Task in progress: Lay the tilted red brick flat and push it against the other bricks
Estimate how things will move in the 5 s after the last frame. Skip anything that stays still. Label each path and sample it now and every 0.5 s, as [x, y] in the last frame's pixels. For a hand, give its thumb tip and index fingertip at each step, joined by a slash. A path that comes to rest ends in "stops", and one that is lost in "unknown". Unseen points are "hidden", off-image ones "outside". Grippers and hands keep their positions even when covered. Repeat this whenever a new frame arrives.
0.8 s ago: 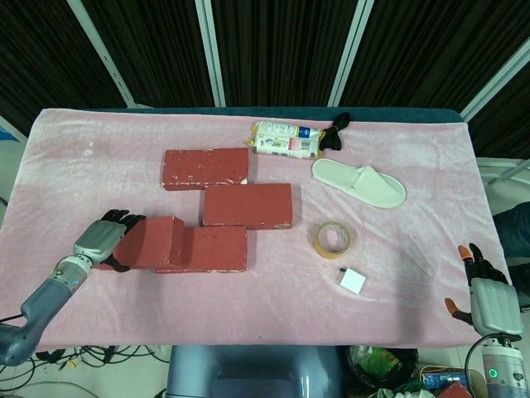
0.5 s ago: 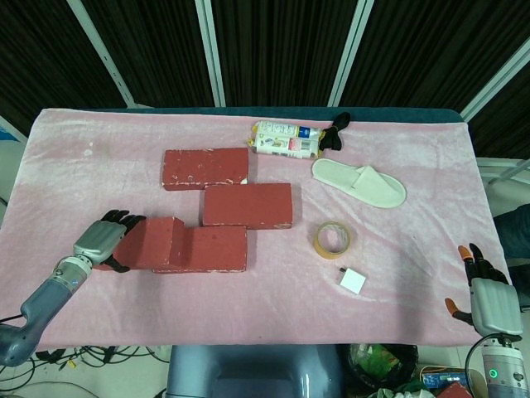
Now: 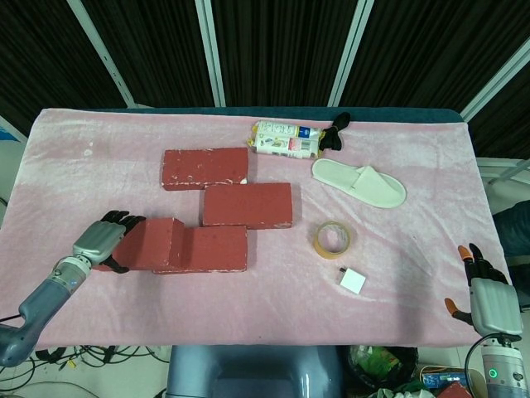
red brick: [139, 245] [136, 240] [130, 200] [144, 187] [149, 196] [150, 201] [151, 203] [153, 204] [155, 205] [157, 205] [160, 206]
left robot hand: [128, 269]/[145, 218] [125, 266]/[142, 214] [117, 227]/[133, 172] [132, 211]/[151, 160] [141, 218]/[159, 169] [143, 222]/[161, 174] [143, 224]/[162, 176] [146, 225]/[164, 177] [150, 226]/[167, 178] [153, 226]/[169, 178] [156, 226]/[173, 178]

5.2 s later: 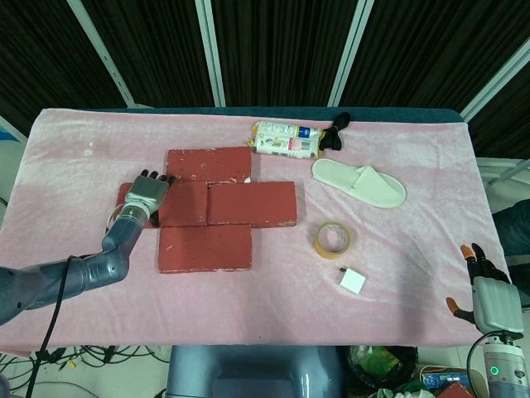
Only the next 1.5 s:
left robot hand: [157, 226]/[175, 177] [161, 225]/[176, 177] [141, 221]/[158, 167] [77, 263]/[73, 202]
right robot hand: [448, 298]/[463, 245] [449, 298]/[463, 245] [443, 292]/[453, 239] [440, 290]/[444, 237]

